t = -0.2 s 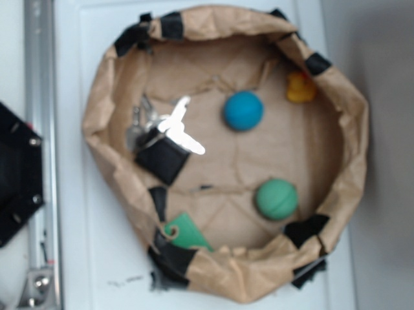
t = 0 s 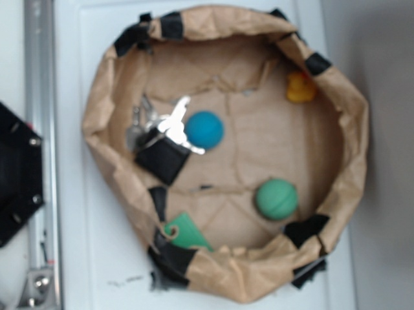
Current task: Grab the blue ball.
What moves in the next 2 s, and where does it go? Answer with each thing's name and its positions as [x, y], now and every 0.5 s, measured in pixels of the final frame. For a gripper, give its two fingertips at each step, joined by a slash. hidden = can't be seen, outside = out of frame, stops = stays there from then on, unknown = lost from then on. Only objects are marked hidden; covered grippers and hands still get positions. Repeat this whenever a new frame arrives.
blue ball: [204, 130] [208, 128] [208, 128] [211, 132] [214, 133]
black gripper: outside outside [193, 160]/[199, 103] [210, 155]/[212, 102] [218, 163]/[225, 108]

